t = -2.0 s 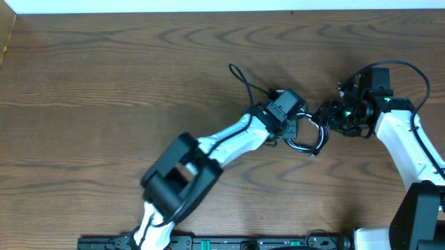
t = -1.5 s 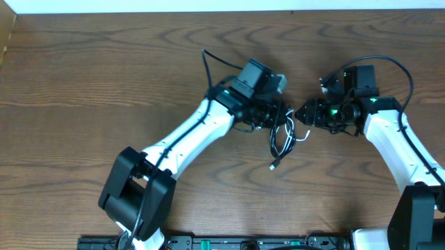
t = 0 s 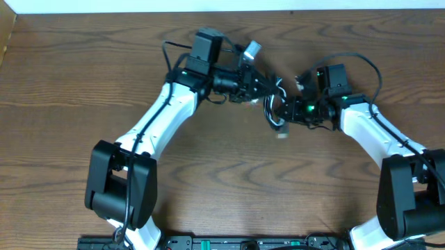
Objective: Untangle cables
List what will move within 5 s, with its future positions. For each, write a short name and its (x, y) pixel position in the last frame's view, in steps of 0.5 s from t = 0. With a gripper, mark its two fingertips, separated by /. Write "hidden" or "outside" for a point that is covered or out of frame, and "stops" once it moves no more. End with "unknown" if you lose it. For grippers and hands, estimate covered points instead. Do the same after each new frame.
white cable: (274, 108) (283, 119) (295, 122) (296, 122) (283, 122) (281, 121) (280, 121) (281, 116) (266, 107) (264, 109) (261, 111)
long black cable: (274, 106) (273, 116) (284, 117) (286, 117) (275, 118) (274, 121) (272, 124) (271, 117) (255, 106) stops
short black cable: (275, 109) (280, 120) (292, 123) (293, 123) (281, 122) (278, 123) (275, 125) (275, 118) (258, 107) stops
robot's left gripper: (277, 90)/(277, 90) (254, 99)/(255, 98) (204, 116)/(205, 115) (231, 112)/(233, 111) (251, 110)/(266, 110) (258, 124)/(267, 126) (262, 138)/(271, 140) (263, 125)/(264, 125) (249, 92)/(250, 92) (256, 95)/(257, 95) (256, 95)/(257, 95)
robot's right gripper: (278, 113)/(284, 115) (294, 126)/(294, 126) (324, 134)/(324, 134) (306, 127)/(306, 127) (295, 125)/(295, 125) (293, 125)/(294, 125) (289, 119)/(289, 119) (296, 113)/(296, 113) (308, 115)/(321, 120) (280, 102)/(292, 105) (268, 124)/(282, 130)

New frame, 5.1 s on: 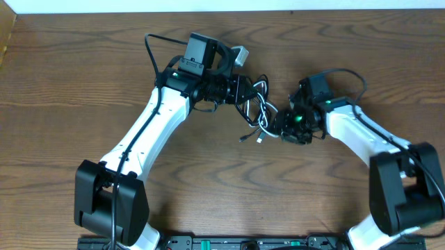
white cable: (261, 111) (253, 107) (246, 108) (245, 111) (244, 110) (244, 109) (243, 108) (243, 106) (241, 104) (246, 96) (259, 86)
long black cable: (254, 106) (233, 90) (219, 83) (223, 86) (227, 88) (230, 90) (231, 89) (232, 87) (221, 90) (223, 88) (242, 80)
short black cable: (255, 106) (235, 91) (222, 84) (225, 87) (228, 90) (230, 92) (230, 91) (229, 91) (221, 93) (224, 91) (243, 84)
robot's left gripper: (256, 93)/(257, 93) (229, 70)/(230, 70) (207, 58)/(208, 58) (229, 67)/(230, 67) (235, 70)/(236, 70) (237, 71)/(237, 71) (231, 69)/(232, 69) (224, 75)/(225, 74) (236, 75)/(236, 75) (247, 51)/(247, 50) (238, 48)/(238, 47)
robot's right gripper: (268, 131)/(280, 137) (291, 151)/(302, 156) (324, 151)/(336, 155) (293, 87)/(313, 85) (255, 93)/(271, 86) (242, 106)/(254, 102) (258, 103)/(258, 103) (280, 77)/(280, 77) (238, 80)/(238, 80) (221, 75)/(239, 80) (252, 64)/(264, 69)

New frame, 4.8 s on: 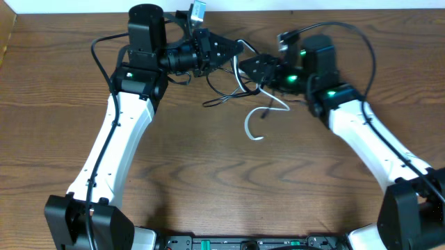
white cable: (253, 89) (249, 89) (235, 96) (247, 100) (256, 101) (255, 95) (247, 95) (247, 96) (248, 97) (251, 99) (251, 104)
long black cable: (236, 81) (233, 84) (217, 91) (226, 95) (238, 98) (240, 94) (231, 98) (231, 97) (230, 98) (228, 99) (230, 109)
short black cable: (236, 85) (233, 87) (216, 94) (225, 99) (237, 102) (240, 98) (230, 101) (230, 101) (230, 101) (231, 102) (233, 110)
robot's left gripper: (241, 47)/(241, 47) (236, 55)/(236, 54) (234, 61)/(235, 61) (242, 65)/(242, 64) (242, 65)/(243, 64) (240, 62)/(240, 61) (242, 65)/(242, 65) stops
robot's right gripper: (242, 66)/(256, 73) (251, 76)/(262, 79) (254, 89)/(264, 91) (243, 86)/(243, 86) (244, 91)/(244, 91) (269, 75)/(277, 78) (265, 93)/(274, 92) (262, 99)/(265, 98) (265, 81)/(265, 81) (248, 78)/(248, 78) (215, 81)/(237, 78)

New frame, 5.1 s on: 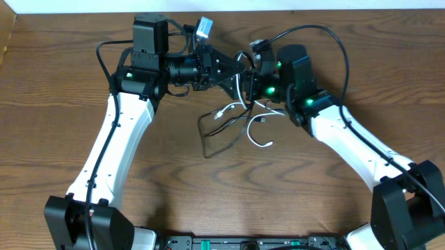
white cable: (251, 105) (252, 95) (234, 89) (233, 90) (236, 84) (251, 81) (241, 108) (246, 139) stops
long black cable: (231, 111) (241, 105) (228, 106) (230, 104) (234, 101) (256, 98) (263, 98) (271, 123) stops
short black cable: (233, 111) (241, 105) (227, 105) (229, 104) (233, 101) (259, 101) (273, 104) (270, 135) stops
robot's left gripper: (242, 68)/(243, 67) (238, 63)/(238, 62) (233, 59)/(233, 58) (226, 55)/(227, 54) (226, 56)/(227, 56) (211, 70)/(212, 70) (205, 81)/(206, 81) (202, 99)/(221, 107) (236, 98)/(255, 107) (272, 124)/(290, 127) (279, 127)/(281, 127)
robot's right gripper: (219, 79)/(241, 77) (264, 74)/(282, 81) (260, 92)/(278, 98) (232, 104)/(250, 105) (242, 105)/(242, 105) (311, 96)/(311, 96) (323, 88)/(323, 88) (314, 99)/(340, 99) (313, 98)/(343, 102) (333, 99)/(365, 110) (336, 101)/(367, 113)

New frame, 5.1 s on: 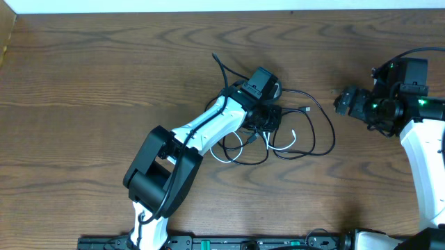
white cable: (248, 137) (245, 117) (236, 82) (214, 99) (214, 107) (216, 99) (220, 106) (235, 112) (253, 117) (306, 52) (366, 44)
robot's left gripper: (278, 126)/(279, 126) (282, 71)/(284, 72) (245, 7)/(247, 8) outside outside outside outside (209, 32)/(211, 32) (178, 52)/(207, 51) (177, 54)/(219, 54) (182, 54)/(224, 54)
robot's right gripper: (336, 102)/(367, 114) (331, 101)/(362, 111) (292, 90)/(312, 85) (246, 106)/(258, 89) (218, 111)/(221, 80) (197, 112)/(195, 81) (186, 108)/(185, 100) (199, 98)/(199, 98) (250, 87)/(250, 87) (339, 3)/(339, 3) outside

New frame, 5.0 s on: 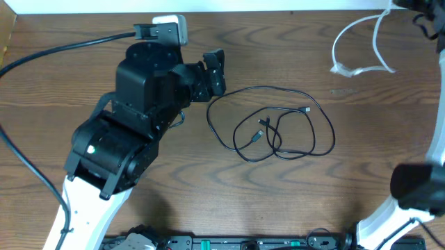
white cable: (366, 44) (396, 47) (391, 67) (390, 71) (389, 70) (388, 68) (389, 64) (391, 59) (392, 56) stops
robot's left gripper: (182, 54)/(224, 54) (191, 54)/(231, 54) (195, 55)/(234, 54) (197, 55)/(236, 55) (200, 57)/(238, 57) (202, 59)/(239, 59) (202, 59)/(239, 59) (202, 59)/(240, 59) (203, 65)/(240, 66) (218, 88)/(250, 94) (205, 89)/(236, 91)
robot's right gripper: outside (432, 17)/(432, 17) (411, 61)/(426, 65) (386, 66)/(413, 77) (368, 57)/(383, 62) (380, 87)/(388, 91) (396, 79)/(400, 81) (391, 54)/(410, 69) (415, 25)/outside (336, 72)/(365, 79) (304, 110)/(322, 110)

